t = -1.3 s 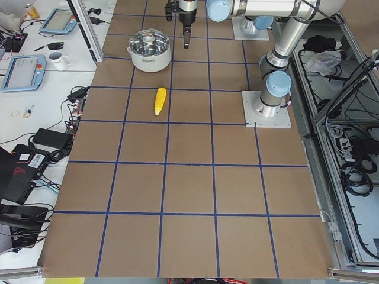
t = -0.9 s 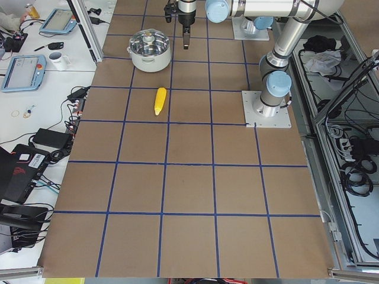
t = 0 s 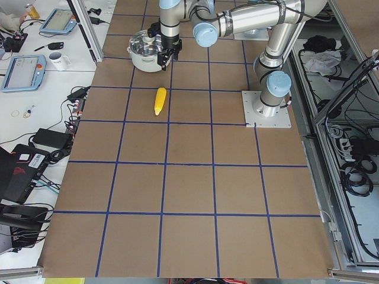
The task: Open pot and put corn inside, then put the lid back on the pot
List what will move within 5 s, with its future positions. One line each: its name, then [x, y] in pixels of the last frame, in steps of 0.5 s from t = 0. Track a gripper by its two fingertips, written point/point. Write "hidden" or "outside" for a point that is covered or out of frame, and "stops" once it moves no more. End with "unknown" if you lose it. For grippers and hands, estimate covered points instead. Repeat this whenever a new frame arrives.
yellow corn cob: [160, 101] [160, 101] [160, 101] [160, 101] [160, 101] [160, 101] [160, 101] [160, 102] [158, 97] [155, 93] [154, 91]
robot's left gripper: [165, 70]/[176, 60] [158, 78]/[173, 72] [152, 87]/[169, 85] [152, 93]/[168, 93] [155, 98]/[170, 97] [154, 100]/[169, 100] [154, 102]/[169, 102] [157, 104]/[166, 103] [156, 101]/[163, 101] [153, 93]/[159, 93] [152, 91]/[158, 91]
robot's right gripper: outside outside outside outside [159, 29]/[162, 19] [151, 40]/[155, 31] [149, 42]/[151, 34] [149, 41]/[150, 37] [149, 41]/[150, 36] stops

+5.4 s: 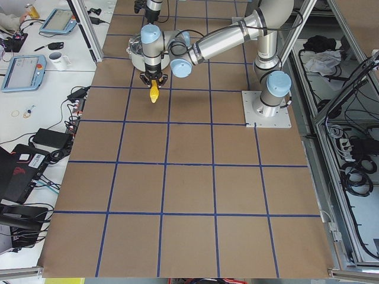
yellow corn cob: [154, 91] [154, 91] [154, 90] [154, 89] [154, 88] [150, 71] [146, 52] [143, 39] [144, 39] [146, 44] [147, 48]
glass pot lid: [149, 42] [149, 42] [148, 41] [148, 37] [148, 33] [156, 22] [165, 9] [173, 1] [176, 0] stops
robot's left gripper: [152, 91]/[158, 91] [152, 91]/[158, 91] [152, 91]/[158, 91] [152, 91]/[158, 91] [152, 89]/[158, 89] [146, 72]/[152, 73] [140, 48]/[145, 50] [140, 36]/[145, 39] [140, 36]/[145, 38] [141, 39]/[146, 41] [138, 37]/[148, 40]
robot's right gripper: [145, 41]/[147, 34] [145, 41]/[147, 35] [145, 41]/[146, 35] [145, 40]/[146, 35] [144, 32]/[145, 28] [155, 10]/[156, 5] outside outside stops

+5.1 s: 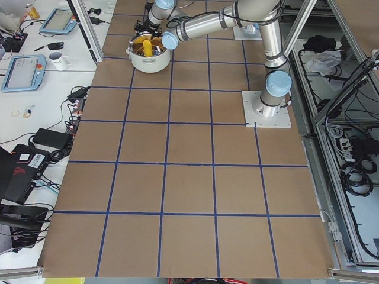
glass pot lid: [176, 0] [170, 5] [163, 10] [153, 26] [148, 35] [147, 38] [147, 39] [147, 39] [148, 40] [148, 42] [149, 43]
robot's left gripper: [138, 36]/[149, 40] [138, 38]/[152, 37] [140, 46]/[152, 39] [158, 42]/[163, 30] [174, 51]/[175, 38] [185, 55]/[183, 43] [185, 56]/[184, 43] [186, 55]/[184, 43] [186, 56]/[185, 44] [186, 57]/[185, 45] [186, 59]/[185, 48]
robot's right gripper: outside outside outside [151, 24]/[152, 19] [147, 33]/[149, 29] [146, 35]/[148, 31] [146, 35]/[147, 31] [146, 36]/[147, 31] stops

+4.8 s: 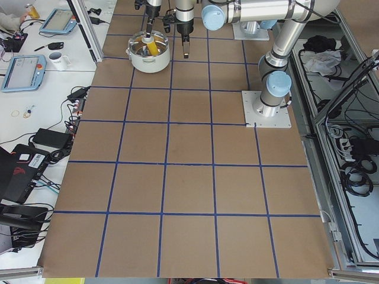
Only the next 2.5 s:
robot's right gripper: [147, 38]/[149, 32] [147, 38]/[149, 32] [148, 30]/[150, 23] [160, 2]/outside outside outside

